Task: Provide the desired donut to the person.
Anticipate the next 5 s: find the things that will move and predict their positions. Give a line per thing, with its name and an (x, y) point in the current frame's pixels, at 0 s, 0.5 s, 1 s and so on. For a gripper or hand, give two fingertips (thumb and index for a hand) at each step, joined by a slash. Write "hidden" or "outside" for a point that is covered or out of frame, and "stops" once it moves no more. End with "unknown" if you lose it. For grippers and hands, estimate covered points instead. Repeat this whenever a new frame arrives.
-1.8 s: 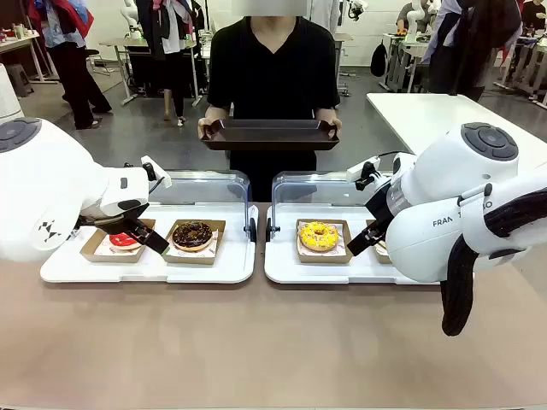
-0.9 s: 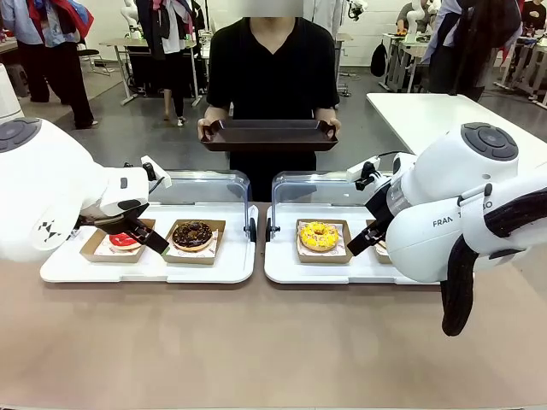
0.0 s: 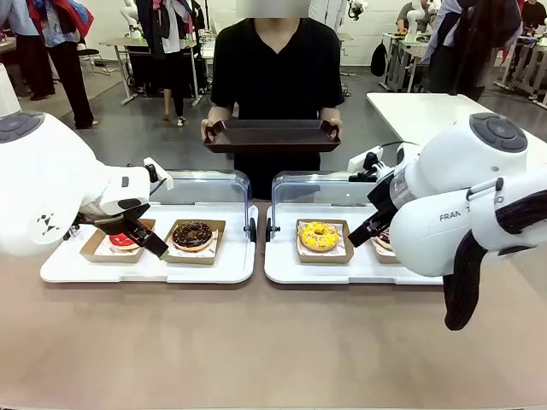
dark brown serving tray: (273, 136) (276, 135) (273, 136) (270, 138) (268, 137) (267, 137) (267, 136) (266, 136) (261, 135) (257, 134) (252, 136)
hand on the left: (213, 124)/(207, 138) (218, 123)/(212, 138) (213, 123)/(207, 138) (210, 125)/(205, 139) (209, 125)/(205, 139) (208, 125)/(205, 138) (210, 125)/(206, 138) (212, 125)/(206, 138) (209, 124)/(203, 138) (207, 124)/(200, 138) (204, 125)/(196, 139)
hand on the right: (332, 124)/(335, 138) (335, 123)/(338, 137) (332, 124)/(335, 138) (331, 124)/(333, 139) (329, 124)/(332, 139) (328, 124)/(331, 138) (328, 123)/(330, 137) (329, 122)/(330, 137) (321, 129)/(323, 147) (313, 135)/(316, 157) (309, 139)/(313, 163)
robot's left gripper: (163, 256)/(138, 236) (135, 201)/(108, 178) (115, 152)/(85, 128) (119, 155)/(90, 131) (97, 149)/(94, 140) (22, 140)/(38, 135) outside outside outside stops
robot's right gripper: (380, 220)/(350, 240) (415, 179)/(382, 205) (432, 140)/(395, 168) (433, 151)/(397, 178) (438, 143)/(417, 155) (484, 134)/(485, 139) (537, 147)/outside outside stops

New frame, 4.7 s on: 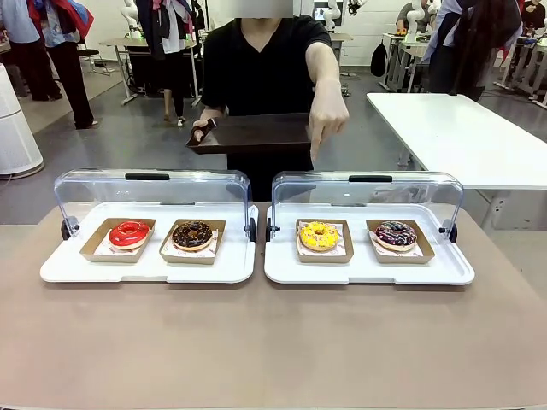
dark brown serving tray: (255, 134) (250, 137) (246, 140) (244, 142) (249, 140) (259, 139) (263, 139) (263, 140) (262, 140) (263, 139) (265, 136)
hand on the right: (309, 138)/(314, 161) (309, 140)/(313, 165) (309, 143)/(312, 169) (310, 144)/(313, 171) (314, 141)/(317, 168) (318, 136)/(321, 163) (321, 134)/(321, 162) (318, 135)/(319, 163) stops
robot's right gripper: outside outside outside outside outside outside outside (501, 138)/(509, 151) (403, 168)/(401, 193) (377, 196)/(375, 224) (379, 194)/(378, 222)

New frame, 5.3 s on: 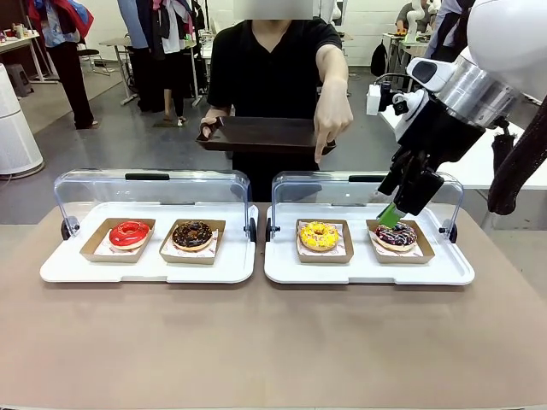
robot's right gripper: (378, 194)/(377, 222) (345, 225)/(352, 260) (346, 243)/(352, 276) (346, 248)/(349, 277) (346, 248)/(349, 277) (344, 246)/(347, 275) (338, 242)/(341, 269) (339, 244)/(342, 270) (339, 245)/(342, 272) (339, 259)/(340, 265) (340, 262)/(340, 262)

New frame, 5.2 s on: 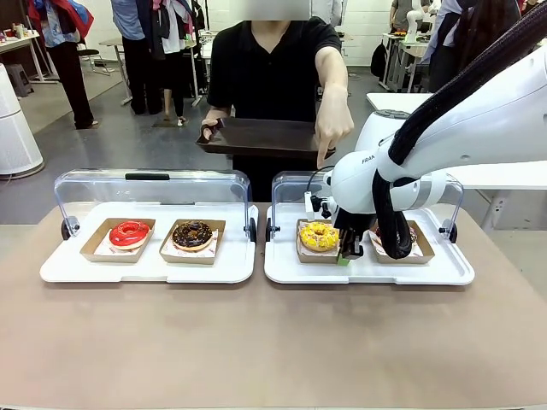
yellow donut in cardboard box: (324, 241) (320, 242) (323, 234) (320, 207) (315, 174) (314, 171) (314, 171) (314, 171) (314, 171) (308, 147) (294, 136)
dark brown serving tray: (266, 138) (265, 138) (264, 139) (269, 139) (275, 138) (275, 138) (261, 143) (254, 156) stops
hand on the left: (217, 122)/(208, 137) (216, 121)/(207, 136) (215, 123)/(205, 137) (217, 124)/(208, 138) (220, 126)/(212, 138) (214, 124)/(210, 140) (191, 126)/(188, 144) (176, 136)/(173, 155) (173, 142)/(171, 160) (177, 140)/(174, 158) (178, 138)/(175, 156)
hand on the right: (318, 142)/(320, 169) (312, 131)/(318, 145) (325, 128)/(328, 144) (331, 128)/(336, 144) (335, 130)/(343, 145) (335, 129)/(344, 144) (332, 130)/(343, 147) (332, 139)/(345, 156) (333, 141)/(345, 160) (338, 141)/(345, 161) (339, 141)/(344, 161)
robot's right gripper: (339, 260)/(340, 265) (338, 260)/(338, 261) (343, 248)/(343, 249) (353, 220)/(353, 221) (346, 190)/(346, 191) (345, 186)/(345, 187) (345, 187)/(346, 187) (345, 187)/(346, 187) (345, 187)/(346, 187) (336, 159)/(336, 160) (318, 148)/(319, 148)

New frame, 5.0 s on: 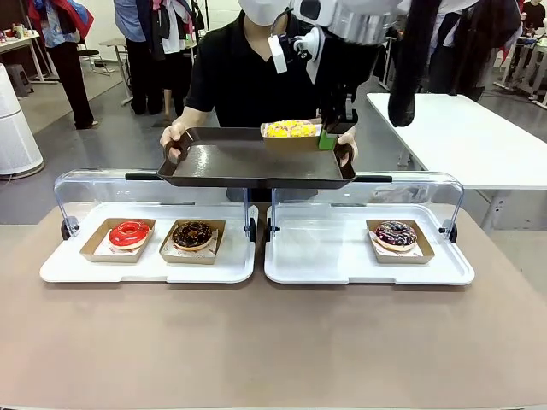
yellow donut in cardboard box: (294, 136) (301, 150) (303, 153) (304, 153) (302, 151) (302, 151) (303, 146) (306, 137) (308, 145) stops
dark brown serving tray: (257, 159) (256, 157) (254, 157) (254, 156) (252, 155) (252, 155) (255, 149) (260, 140) (268, 149) stops
hand on the left: (178, 138)/(175, 156) (177, 137)/(173, 155) (175, 136)/(172, 155) (176, 136)/(173, 155) (174, 135)/(171, 154) (174, 135)/(171, 154) (180, 130)/(177, 148) (189, 120)/(186, 139) (209, 131)/(203, 149) (216, 128)/(207, 144) (216, 131)/(207, 144)
hand on the right: (339, 141)/(344, 161) (340, 141)/(343, 160) (339, 139)/(341, 159) (339, 139)/(341, 158) (338, 138)/(340, 156) (337, 138)/(340, 156) (335, 133)/(340, 151) (333, 126)/(340, 143) (330, 133)/(337, 149) stops
robot's right gripper: (318, 148)/(319, 148) (327, 160)/(327, 160) (323, 163)/(324, 165) (321, 154)/(323, 165) (319, 143)/(325, 165) (320, 145)/(327, 168) (342, 136)/(354, 162) (379, 181)/(396, 215) (386, 188)/(401, 223) stops

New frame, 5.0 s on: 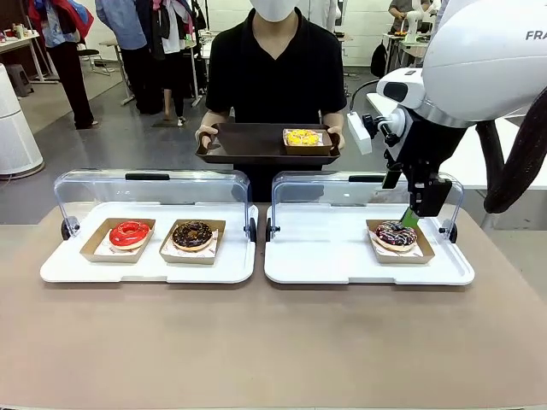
hand on the right: (328, 130)/(336, 145) (329, 131)/(336, 145) (329, 131)/(336, 146) (329, 131)/(335, 146) (330, 131)/(335, 146) (332, 130)/(336, 147) (335, 129)/(338, 149) (366, 90)/(385, 87) (390, 126)/(402, 142) (403, 147)/(411, 173) (400, 144)/(408, 171)
robot's right gripper: (384, 188)/(400, 223) (413, 168)/(424, 198) (463, 107)/(477, 111) (513, 95)/(531, 107) outside outside stops

